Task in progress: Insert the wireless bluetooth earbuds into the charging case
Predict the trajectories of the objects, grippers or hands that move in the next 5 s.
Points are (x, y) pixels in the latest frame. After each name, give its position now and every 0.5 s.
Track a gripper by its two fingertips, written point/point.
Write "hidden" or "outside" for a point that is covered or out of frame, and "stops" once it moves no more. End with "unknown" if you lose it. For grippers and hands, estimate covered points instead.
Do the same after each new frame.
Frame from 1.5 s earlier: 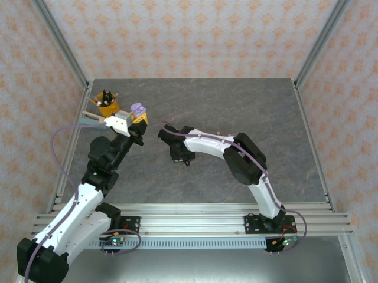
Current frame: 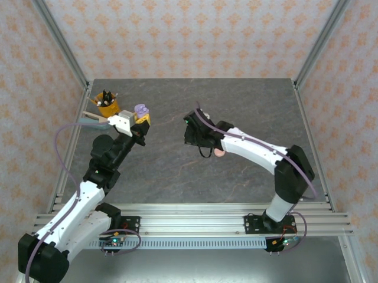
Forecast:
purple charging case: (141, 111) (150, 111) (159, 111) (165, 109) (167, 108) (169, 108) (170, 105) stops
purple earbud: hidden hidden hidden (178, 96) (176, 98) (172, 101) stops
robot's left gripper: (143, 113)/(146, 115) (151, 115)/(154, 116) (162, 116)/(165, 118) (167, 111)/(170, 113) (167, 110)/(170, 112) (171, 111)/(174, 113) (173, 107)/(175, 109) stops
robot's right gripper: (189, 137)/(192, 138) (191, 114)/(194, 116) (182, 91)/(184, 92) (177, 86)/(179, 87) (177, 94)/(179, 96) (172, 95)/(173, 96) (172, 96)/(172, 97) (171, 97)/(172, 98) (171, 98)/(172, 99) (170, 99)/(171, 100) (173, 103)/(176, 104)

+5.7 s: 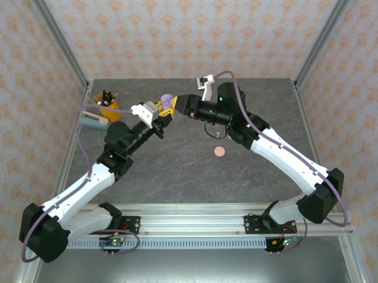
purple charging case: (167, 102) (168, 103) (169, 104) (171, 105) (176, 111) (179, 113) (180, 113) (182, 113) hidden (177, 126) (177, 126)
purple earbud: (169, 102) hidden hidden (174, 105) (179, 111) hidden hidden hidden hidden hidden hidden
robot's left gripper: (170, 104)/(172, 107) (169, 104)/(172, 106) (172, 105)/(174, 108) (172, 106)/(175, 109) (177, 114)/(179, 117) (182, 119)/(184, 121) (183, 110)/(185, 112) (182, 117)/(185, 117) (179, 127)/(181, 126) (173, 129)/(182, 127) (151, 129)/(166, 124)
robot's right gripper: (172, 102)/(176, 104) (170, 104)/(175, 106) (166, 105)/(171, 107) (172, 100)/(178, 102) (180, 84)/(185, 86) (180, 108)/(185, 109) (209, 122)/(215, 124) (222, 144)/(230, 147) (219, 145)/(232, 149) (212, 140)/(228, 143) (212, 142)/(229, 143)

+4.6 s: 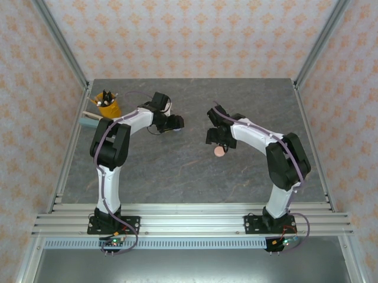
pink charging case: (219, 152) (219, 152) (219, 152) (217, 152) (214, 153) (214, 153) (214, 153) (214, 154) (214, 154) (208, 152) (206, 149)
robot's left gripper: (171, 129)/(182, 126) (149, 131)/(165, 124) (144, 135)/(160, 126) (145, 136)/(162, 127) (148, 132)/(165, 124) (149, 130)/(165, 121) (150, 130)/(167, 121) (150, 130)/(167, 121) (152, 130)/(168, 122) (167, 137)/(182, 131) (181, 147)/(195, 145)
robot's right gripper: (212, 141)/(228, 144) (211, 142)/(228, 143) (212, 147)/(227, 147) (209, 154)/(222, 154) (207, 148)/(224, 152) (207, 143)/(222, 151) (208, 149)/(221, 156) (211, 151)/(221, 156) (211, 152)/(220, 156) (206, 149)/(213, 154) (204, 146)/(210, 152)

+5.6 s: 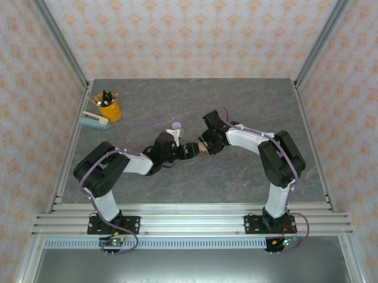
pink charging case: (203, 147) (202, 144) (201, 143) (200, 142) (199, 138) (196, 128) (195, 124) (195, 126) (196, 123) (197, 120) (197, 119)
robot's left gripper: (188, 149)/(199, 148) (194, 145)/(203, 144) (197, 143)/(203, 142) (199, 142)/(202, 142) (200, 140)/(203, 140) (193, 129)/(195, 129) (193, 126)/(195, 127) (192, 128)/(194, 129) (191, 124)/(193, 125) (195, 121)/(196, 122) (197, 120)/(198, 120)
robot's right gripper: (202, 142)/(207, 149) (200, 139)/(204, 146) (199, 138)/(203, 145) (199, 137)/(203, 144) (198, 130)/(205, 144) (211, 119)/(221, 130) (202, 123)/(210, 127) (198, 126)/(205, 129) (204, 123)/(210, 127) (205, 122)/(210, 124) (205, 122)/(209, 123)

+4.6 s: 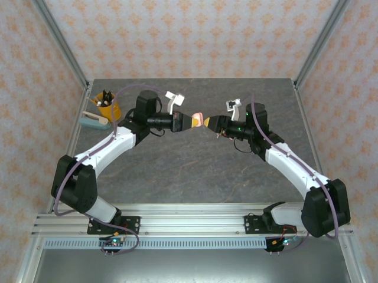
robot's right gripper: (205, 122)/(210, 125) (204, 122)/(208, 123) (204, 120)/(207, 122) (202, 119)/(205, 120) (201, 119)/(204, 121) (203, 122)/(206, 123) (202, 122)/(203, 123) (203, 122)/(203, 122) (207, 119)/(207, 119) (212, 118)/(212, 118) (205, 127)/(205, 127)

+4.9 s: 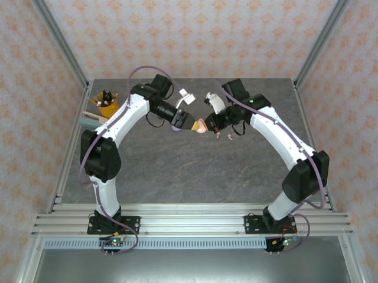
pink charging case: (201, 126) (197, 127) (197, 127) (197, 127) (197, 127) (197, 126) (195, 120) (190, 114) (187, 114) (185, 116) (184, 116)
robot's left gripper: (195, 126)/(198, 128) (196, 130)/(198, 131) (198, 134)/(200, 135) (199, 134)/(200, 134) (199, 134)/(200, 134) (199, 134)/(200, 134) (195, 126)/(197, 127) (195, 115)/(197, 118) (186, 115)/(189, 118) (189, 117)/(192, 121) (189, 115)/(193, 118)
robot's right gripper: (206, 126)/(206, 126) (202, 127)/(202, 127) (201, 126)/(201, 126) (201, 126)/(201, 126) (201, 126)/(201, 126) (201, 127)/(203, 125) (220, 118)/(232, 116) (232, 121)/(245, 125) (233, 126)/(245, 132) (235, 127)/(246, 134) (231, 126)/(242, 132)

